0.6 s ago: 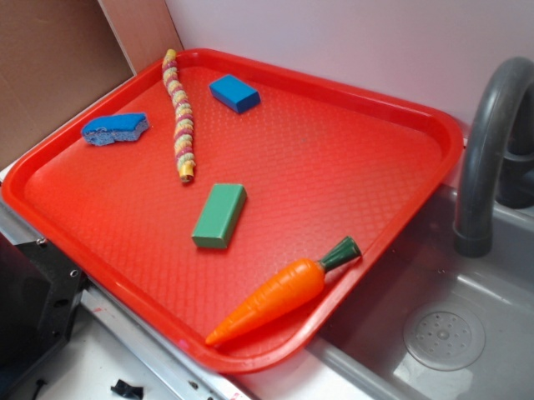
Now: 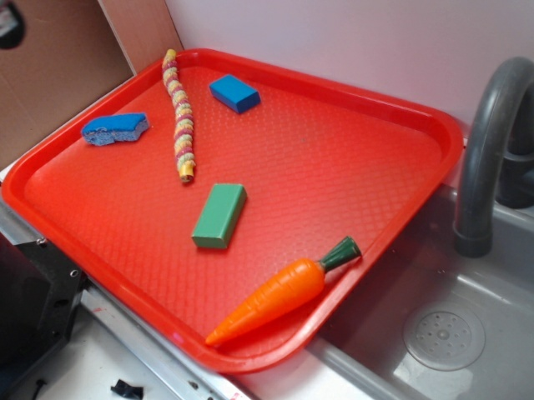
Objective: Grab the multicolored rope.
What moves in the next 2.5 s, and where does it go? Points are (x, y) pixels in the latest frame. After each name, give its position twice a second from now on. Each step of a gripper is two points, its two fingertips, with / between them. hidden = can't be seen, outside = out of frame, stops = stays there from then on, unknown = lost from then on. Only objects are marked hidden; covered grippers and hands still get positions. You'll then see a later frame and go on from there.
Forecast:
multicolored rope: (181, 117) (181, 117) (181, 117) (181, 117) (181, 117) (172, 124)
robot's right gripper: outside/(6, 31) (51, 61)/(117, 41) (117, 92)/(175, 71) (152, 138)/(206, 120) (171, 146)/(219, 133) (177, 142)/(202, 136)

